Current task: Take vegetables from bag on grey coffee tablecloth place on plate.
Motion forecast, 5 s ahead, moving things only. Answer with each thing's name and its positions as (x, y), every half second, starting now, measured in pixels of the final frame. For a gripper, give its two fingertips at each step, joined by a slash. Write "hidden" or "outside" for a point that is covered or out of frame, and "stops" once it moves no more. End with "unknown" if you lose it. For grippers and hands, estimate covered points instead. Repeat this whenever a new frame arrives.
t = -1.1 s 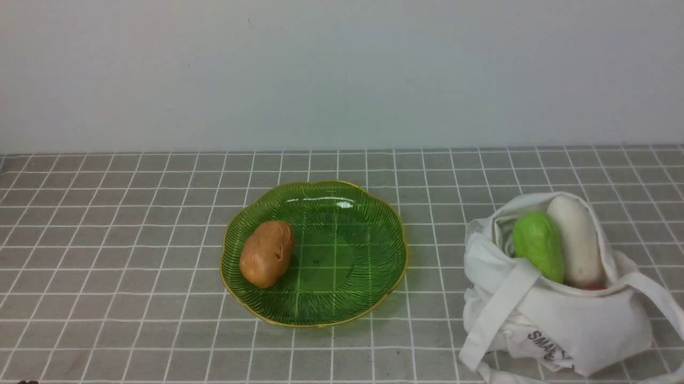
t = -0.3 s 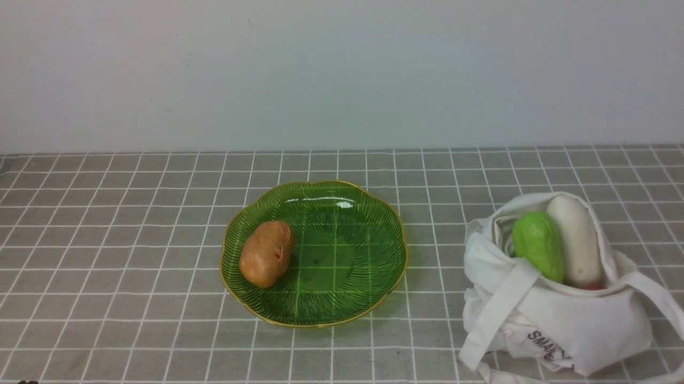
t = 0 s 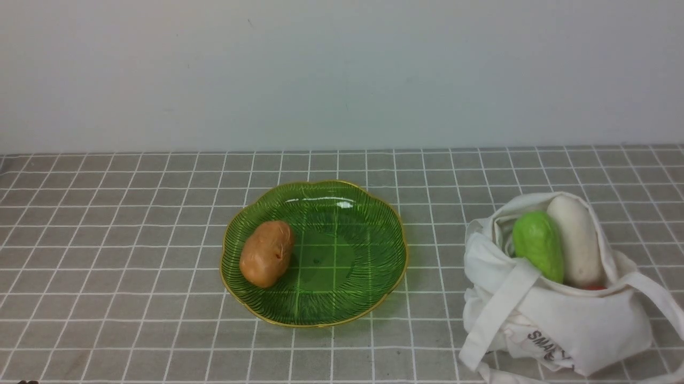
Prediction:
green cucumber: (540, 252) (540, 252) (540, 252) (540, 252) (540, 252) (541, 252) (552, 237) (514, 173) (370, 207) (326, 231) (323, 236)
robot's right gripper: outside outside outside outside (579, 224)/(591, 222) (509, 227)/(549, 210) (532, 222)/(561, 207) (545, 93)/(582, 87) (335, 200)/(361, 187) (310, 220)/(335, 209) (315, 185)/(354, 166)

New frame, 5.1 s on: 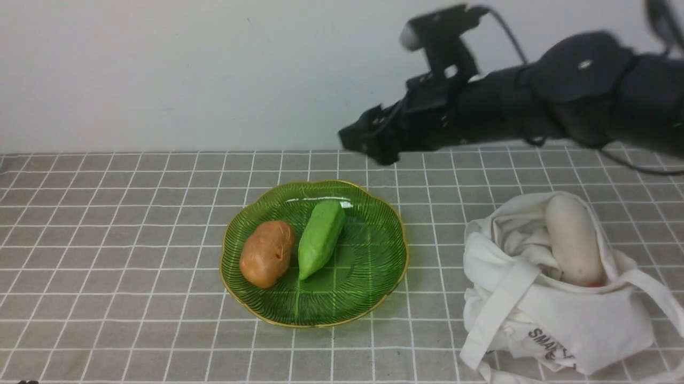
robot's right gripper: (344, 138)/(379, 121) outside outside outside outside outside outside outside stops

